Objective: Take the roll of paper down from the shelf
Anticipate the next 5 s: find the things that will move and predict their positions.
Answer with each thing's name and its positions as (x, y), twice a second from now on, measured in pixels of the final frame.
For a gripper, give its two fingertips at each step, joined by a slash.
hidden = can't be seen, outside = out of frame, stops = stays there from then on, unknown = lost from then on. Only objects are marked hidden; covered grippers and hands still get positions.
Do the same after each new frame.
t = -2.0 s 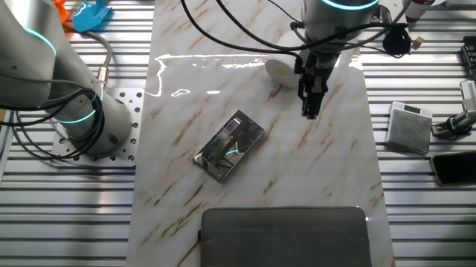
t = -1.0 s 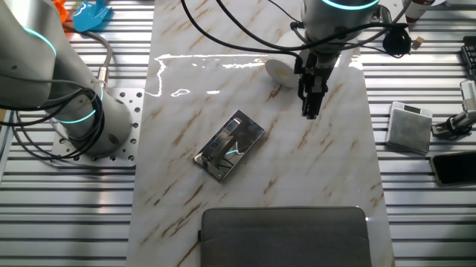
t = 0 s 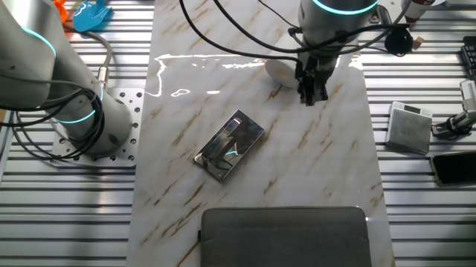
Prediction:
gripper: (302, 89)/(305, 104) (303, 97)/(303, 97) (303, 97)/(303, 97) (303, 97)/(303, 97) (304, 97)/(304, 97) (305, 97)/(305, 97) (323, 96)/(323, 96) (341, 97)/(341, 97) (349, 101)/(349, 101) stops

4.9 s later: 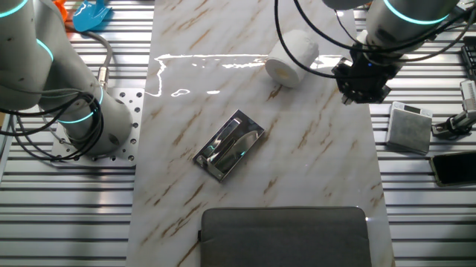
gripper: (346, 102)/(346, 102) (346, 102)/(346, 102) (345, 101)/(345, 101) (337, 84)/(345, 89) (315, 67)/(335, 80) (308, 52)/(328, 66) (308, 49)/(327, 63) (307, 50)/(327, 62) (305, 47)/(331, 62) (295, 37)/(328, 57) (288, 33)/(320, 53)

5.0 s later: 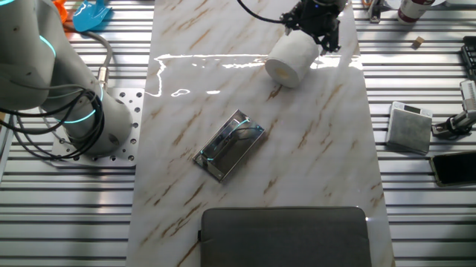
gripper: (288, 33)/(320, 53) (286, 34)/(318, 53) (284, 34)/(316, 52) (284, 34)/(315, 53) (284, 34)/(316, 53) (285, 37)/(316, 55) (284, 42)/(315, 60) (283, 43)/(314, 62) (285, 44)/(309, 61) (285, 43)/(306, 58) (279, 44)/(302, 59)

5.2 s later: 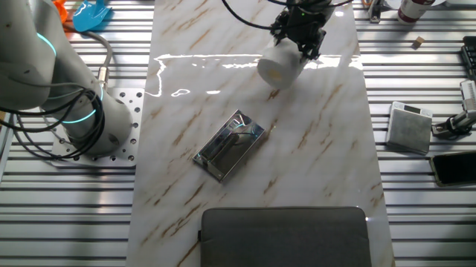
white paper roll: (283, 62) (270, 73) (265, 81) (263, 83) stops
gripper: (277, 45)/(300, 60) (266, 56)/(289, 71) (259, 67)/(283, 81) stops

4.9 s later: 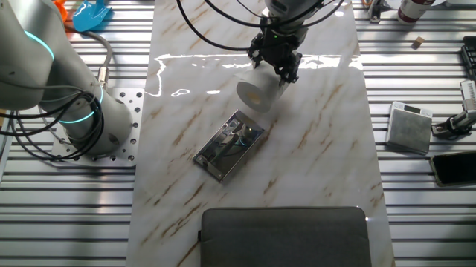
white paper roll: (262, 85) (262, 85) (259, 89) (253, 94) (247, 99) (242, 103) (238, 106) (235, 108) (232, 111) (228, 115) (226, 119)
gripper: (258, 68)/(280, 83) (257, 68)/(280, 82) (256, 70)/(279, 85) (251, 75)/(273, 90) (243, 80)/(266, 95) (239, 85)/(262, 100) (235, 88)/(258, 103) (232, 89)/(255, 104) (229, 92)/(252, 106) (223, 95)/(246, 109) (222, 101)/(246, 115)

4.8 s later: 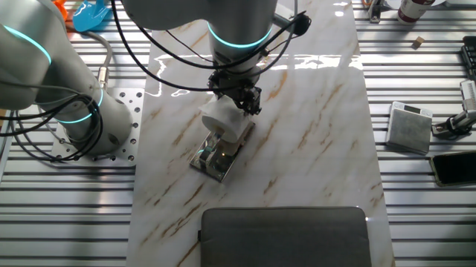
white paper roll: (226, 117) (226, 122) (226, 127) (225, 130) (225, 135) stops
gripper: (221, 98)/(245, 112) (222, 105)/(247, 119) (222, 109)/(246, 122) (221, 112)/(246, 125) (221, 116)/(246, 129) (220, 119)/(245, 133) (219, 122)/(245, 136) (220, 123)/(246, 136) (215, 119)/(251, 138) (215, 118)/(251, 137) (216, 113)/(251, 133)

